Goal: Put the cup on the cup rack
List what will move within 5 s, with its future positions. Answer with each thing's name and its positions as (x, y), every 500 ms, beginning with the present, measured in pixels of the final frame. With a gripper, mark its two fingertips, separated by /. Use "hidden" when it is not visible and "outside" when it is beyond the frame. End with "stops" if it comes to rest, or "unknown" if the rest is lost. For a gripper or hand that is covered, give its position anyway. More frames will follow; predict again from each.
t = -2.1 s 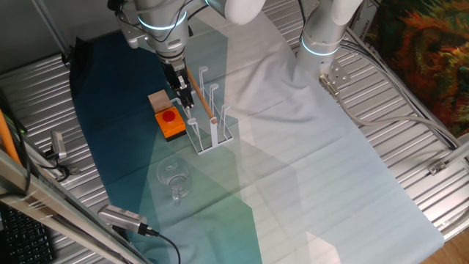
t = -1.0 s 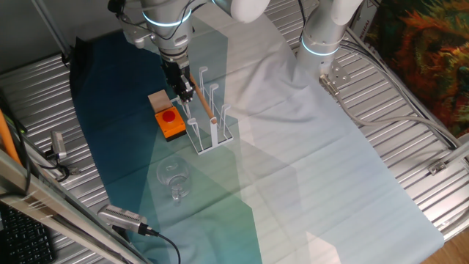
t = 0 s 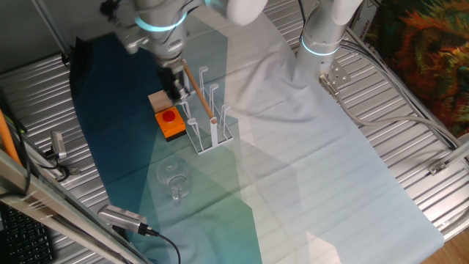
gripper: (176, 102)/(176, 102) (171, 113)/(171, 113) (178, 130)/(178, 130) (177, 147)/(177, 147) (177, 153)/(177, 153) stops

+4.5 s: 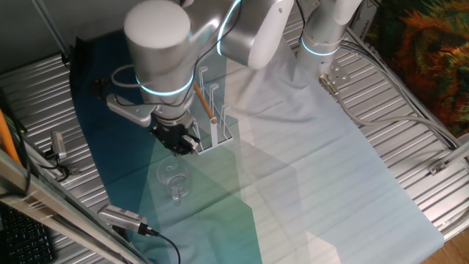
gripper: (177, 153)/(177, 153) (177, 154)/(177, 154) (177, 153)/(177, 153) (177, 153)/(177, 153) (172, 161)/(172, 161) (165, 175)/(165, 175) (160, 185)/(160, 185) (159, 187)/(159, 187) (156, 194)/(156, 194) stops

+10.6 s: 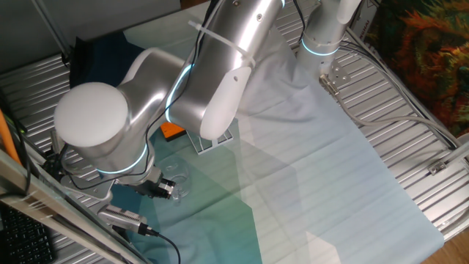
gripper: (157, 193)/(157, 193) (163, 190)/(163, 190) (165, 192)/(165, 192) (169, 192)/(169, 192) (172, 193)/(172, 193) (173, 198)/(173, 198) (175, 198)/(175, 198) stops

